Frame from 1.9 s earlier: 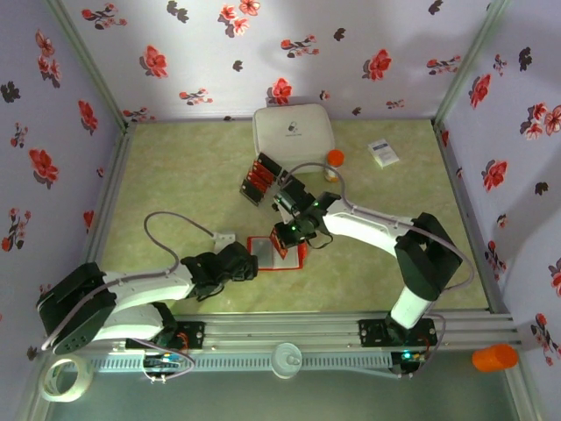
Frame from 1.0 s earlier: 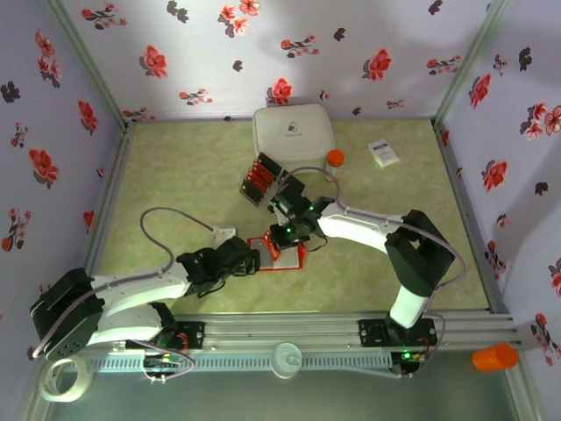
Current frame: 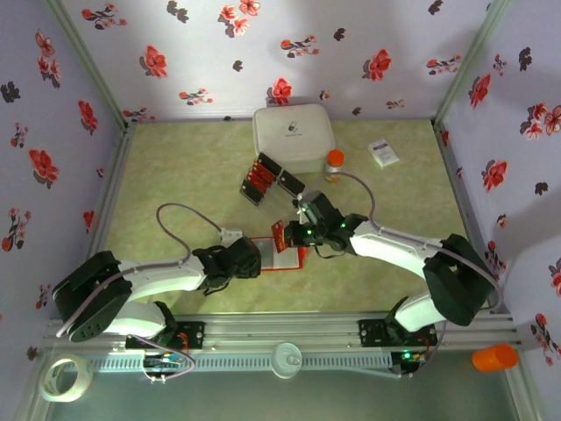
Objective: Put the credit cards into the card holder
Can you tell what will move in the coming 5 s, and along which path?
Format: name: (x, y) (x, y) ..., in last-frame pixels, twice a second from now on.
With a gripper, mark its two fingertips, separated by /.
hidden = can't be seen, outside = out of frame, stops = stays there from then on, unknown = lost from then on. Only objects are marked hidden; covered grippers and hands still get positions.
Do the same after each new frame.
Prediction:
red credit card: (280, 236) (280, 238) (280, 240) (278, 241) (277, 240) (277, 241) (276, 243) (275, 244) (275, 246) stops
robot's right gripper: (284, 235)/(284, 235) (285, 238)/(286, 238) (283, 240)/(283, 240) (283, 241)/(283, 241) (282, 241)/(282, 241) (282, 241)/(282, 241) (281, 242)/(281, 242) (280, 245)/(280, 245) stops

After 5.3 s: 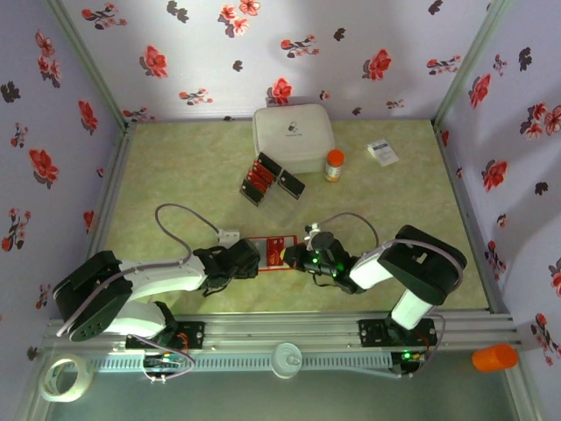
red credit card: (275, 253) (276, 253) (275, 253) (272, 253) (269, 253) (265, 253) (258, 253) stops
robot's left gripper: (220, 258)/(251, 257) (220, 258)/(251, 257) (220, 258)/(251, 257) (220, 258)/(251, 257) (220, 258)/(251, 256) (220, 258)/(251, 256) (218, 257)/(249, 255) (211, 252)/(242, 246) (209, 256)/(240, 251) stops
robot's right gripper: (281, 253)/(281, 253) (282, 254)/(283, 255) (281, 254)/(281, 254) (275, 253)/(275, 253) (271, 252)/(279, 253) (271, 249)/(272, 249) (262, 249)/(263, 249) stops

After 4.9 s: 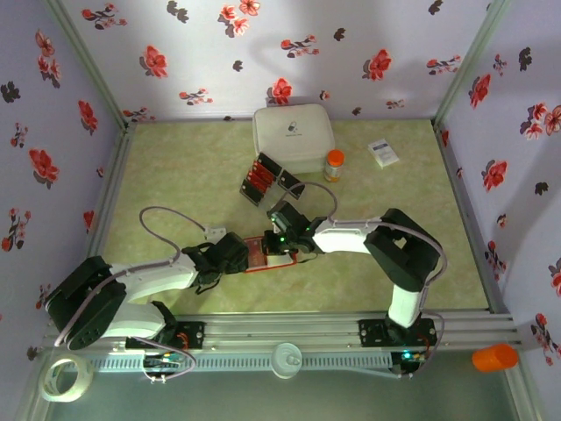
robot's left gripper: (209, 256)/(240, 251) (209, 256)/(240, 251) (209, 256)/(240, 251) (210, 256)/(240, 251) (210, 256)/(240, 251) (209, 256)/(240, 251) (204, 256)/(235, 250) (212, 245)/(242, 237) (241, 245)/(272, 241) (243, 245)/(274, 242) (240, 249)/(271, 246)
robot's right gripper: (262, 246)/(263, 246) (259, 247)/(259, 247) (259, 239)/(260, 239) (264, 246)/(264, 246) (261, 250)/(261, 250) (261, 248)/(262, 248) (272, 234)/(273, 234) (281, 236)/(282, 235) stops

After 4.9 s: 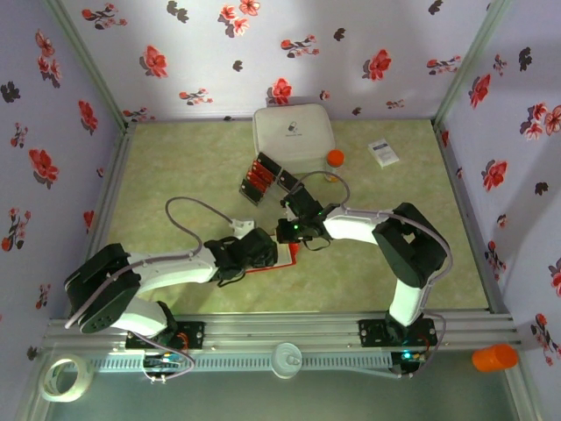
robot's left gripper: (241, 249)/(271, 245) (239, 251)/(269, 247) (238, 252)/(268, 248) (240, 251)/(270, 248) (243, 253)/(268, 251) (243, 253)/(265, 251) (243, 253)/(266, 251) (233, 252)/(262, 248) (206, 257)/(233, 248) (201, 263)/(229, 254) (206, 259)/(234, 250)
robot's right gripper: (277, 235)/(278, 235) (280, 240)/(281, 239) (276, 242)/(277, 242) (275, 243)/(275, 243) (273, 242)/(274, 242) (270, 238)/(280, 238) (265, 236)/(276, 237) (253, 241)/(265, 243) (245, 250)/(258, 251) (242, 249)/(255, 251) (245, 236)/(259, 239)

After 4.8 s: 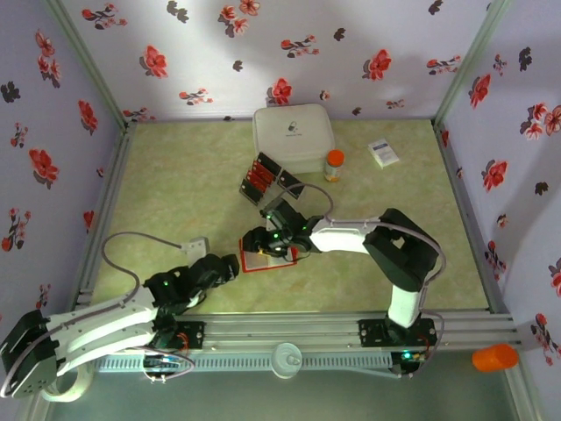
robot's left gripper: (202, 263)/(231, 254) (214, 249)/(243, 241) (213, 251)/(242, 244) (217, 255)/(246, 249) stops
robot's right gripper: (242, 245)/(256, 248) (249, 231)/(262, 235) (243, 236)/(255, 241) (242, 237)/(253, 242) (242, 236)/(253, 242) (252, 224)/(264, 228) (294, 232)/(310, 232) (301, 241)/(304, 241) (295, 239)/(307, 239) (266, 196)/(280, 193) (257, 185)/(266, 181)

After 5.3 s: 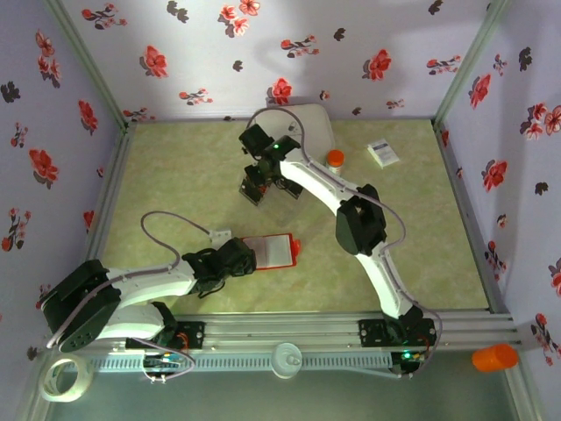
red credit card: (258, 182) (258, 182) (257, 181) (256, 180) (257, 175) (270, 219) (269, 241) (264, 247) (261, 251) stops
robot's right gripper: (256, 178)/(263, 175) (255, 179)/(262, 176) (256, 178)/(259, 176) (254, 176)/(254, 176) (257, 167)/(257, 167) (274, 216)/(274, 216) (272, 239)/(272, 238) (268, 241)/(268, 241) (267, 245)/(267, 245) (265, 245)/(266, 245) (262, 246)/(262, 245)

